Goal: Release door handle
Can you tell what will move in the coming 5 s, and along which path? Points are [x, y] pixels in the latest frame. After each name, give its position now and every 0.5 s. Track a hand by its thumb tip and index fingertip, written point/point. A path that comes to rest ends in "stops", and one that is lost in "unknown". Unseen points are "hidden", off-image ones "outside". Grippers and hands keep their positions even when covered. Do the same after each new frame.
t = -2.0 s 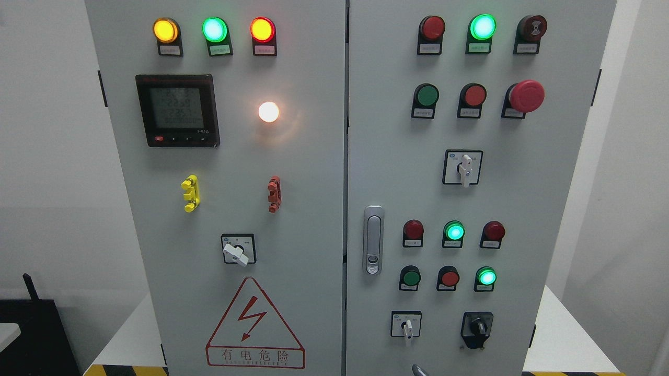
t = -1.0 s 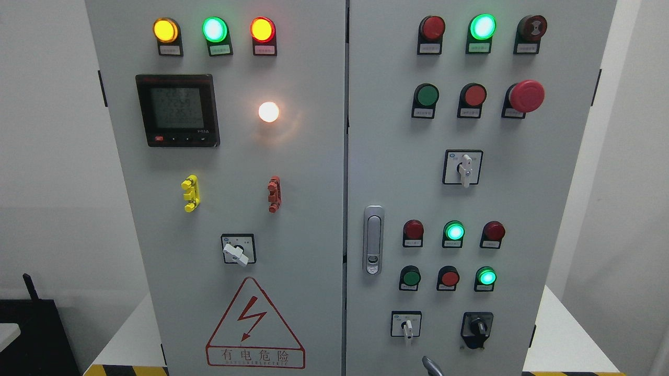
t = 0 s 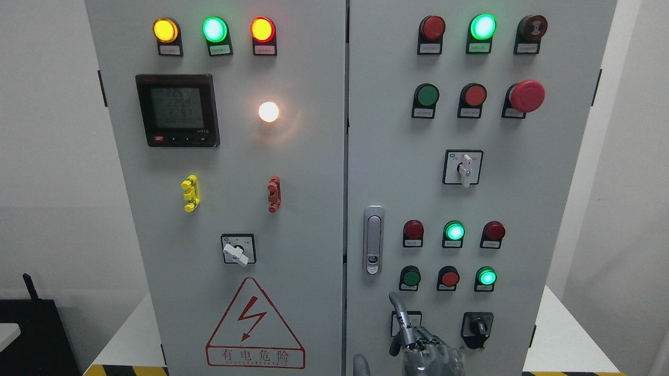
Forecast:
grey five-fingered robot hand: [359, 356]/[393, 294] [345, 337]/[369, 278] [350, 328]/[372, 268] [352, 324]/[373, 265] [353, 324]/[374, 264] [353, 327]/[374, 266] [354, 330]/[376, 271] [356, 328]/[379, 282] [356, 317]/[381, 299] [352, 299]/[385, 302] [354, 283]/[390, 295]

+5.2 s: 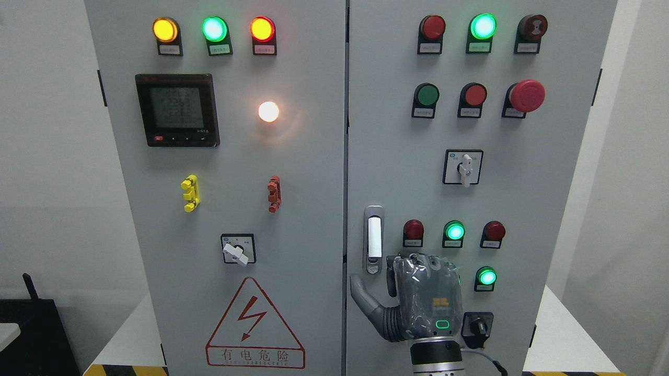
grey five-fingered robot hand: [354, 276]/[392, 292] [355, 266]/[393, 283] [359, 258]/[395, 277] [363, 254]/[396, 275] [366, 254]/[397, 276] [368, 253]/[399, 276] [371, 252]/[401, 277] [375, 252]/[403, 279] [379, 251]/[406, 279] [382, 249]/[407, 271] [386, 247]/[407, 260]

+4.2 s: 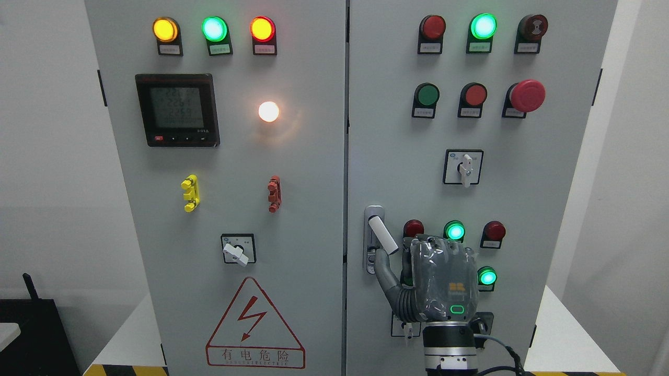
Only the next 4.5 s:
grey five-fingered robot hand: [380, 250]/[408, 278] [384, 248]/[407, 266] [387, 247]/[406, 255] [391, 245]/[406, 243] [394, 244]/[407, 242] [396, 241]/[408, 239] [398, 239]/[410, 236] [402, 255]/[426, 278] [425, 290]/[444, 300] [447, 297]/[465, 270]

